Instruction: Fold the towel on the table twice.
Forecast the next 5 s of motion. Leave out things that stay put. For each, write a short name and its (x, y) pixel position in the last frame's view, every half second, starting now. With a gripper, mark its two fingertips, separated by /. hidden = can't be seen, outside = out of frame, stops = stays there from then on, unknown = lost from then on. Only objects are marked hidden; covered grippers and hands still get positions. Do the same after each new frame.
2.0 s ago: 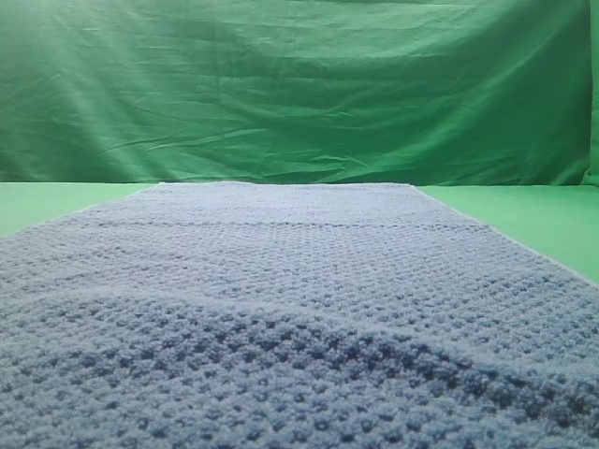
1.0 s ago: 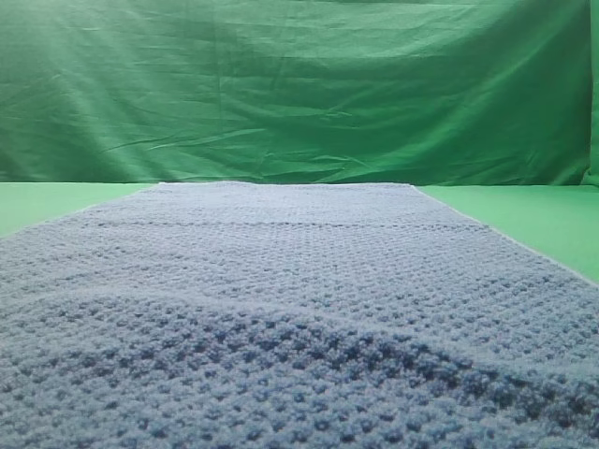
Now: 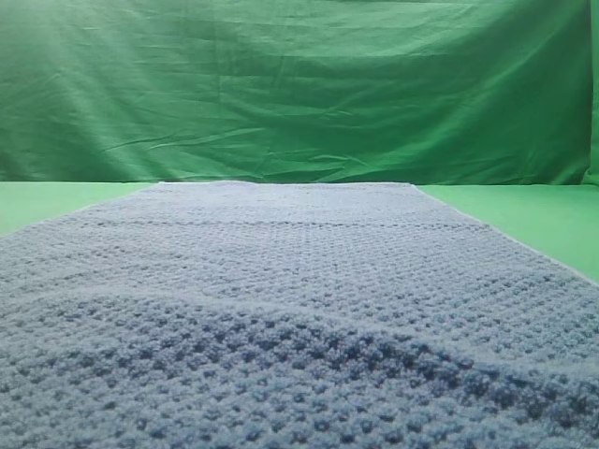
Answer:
blue knitted towel: (298, 313) (298, 313) (298, 313) (298, 313) (298, 313) (298, 313) (298, 313) (298, 313) (298, 313) (297, 307) (296, 291)
left gripper: outside outside outside outside outside (37, 167)/(19, 173) (87, 174)/(12, 193) (86, 191)/(25, 207) (73, 209)/(43, 219) (75, 193)/(65, 198) (97, 132)/(88, 137)
right gripper: outside outside outside outside outside (470, 172)/(499, 174) (437, 180)/(524, 188) (442, 198)/(519, 204) (456, 217)/(508, 220) (468, 202)/(494, 205) (471, 147)/(486, 150)

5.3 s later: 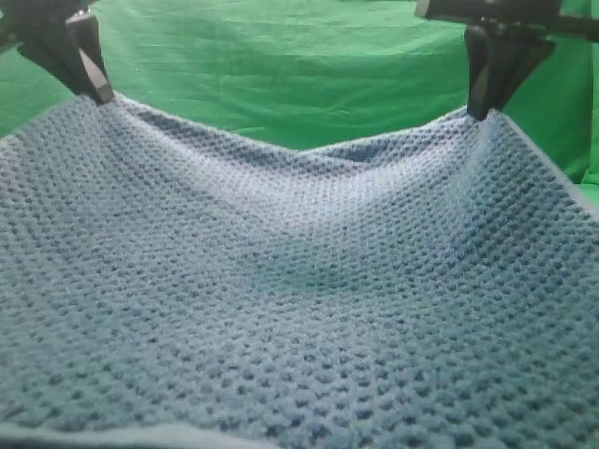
blue knitted towel: (296, 283) (300, 163) (300, 95) (282, 61) (274, 70) (270, 87) (280, 98) (288, 101) (294, 107) (288, 111) (288, 115)

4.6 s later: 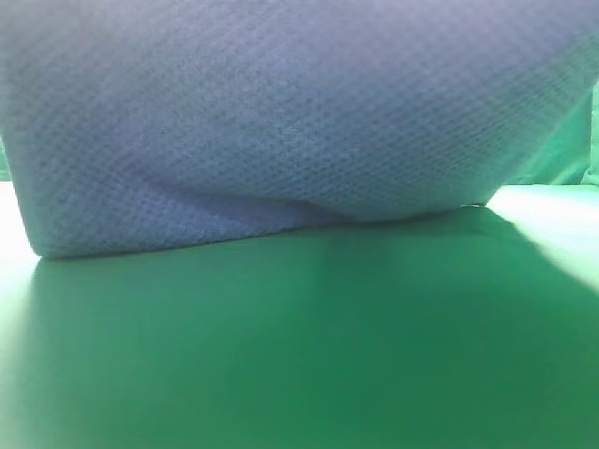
blue knitted towel: (285, 112) (288, 116) (295, 127) (304, 150) (301, 171) (301, 182) (304, 197) (303, 208) (302, 218) stops
left gripper: outside outside outside outside outside outside (106, 131)/(98, 136) (132, 142)/(97, 156) (155, 150)/(92, 174) outside outside
right gripper: outside outside outside outside outside outside (514, 110)/(521, 115) (484, 129)/(525, 134) (456, 146)/(533, 151) outside outside

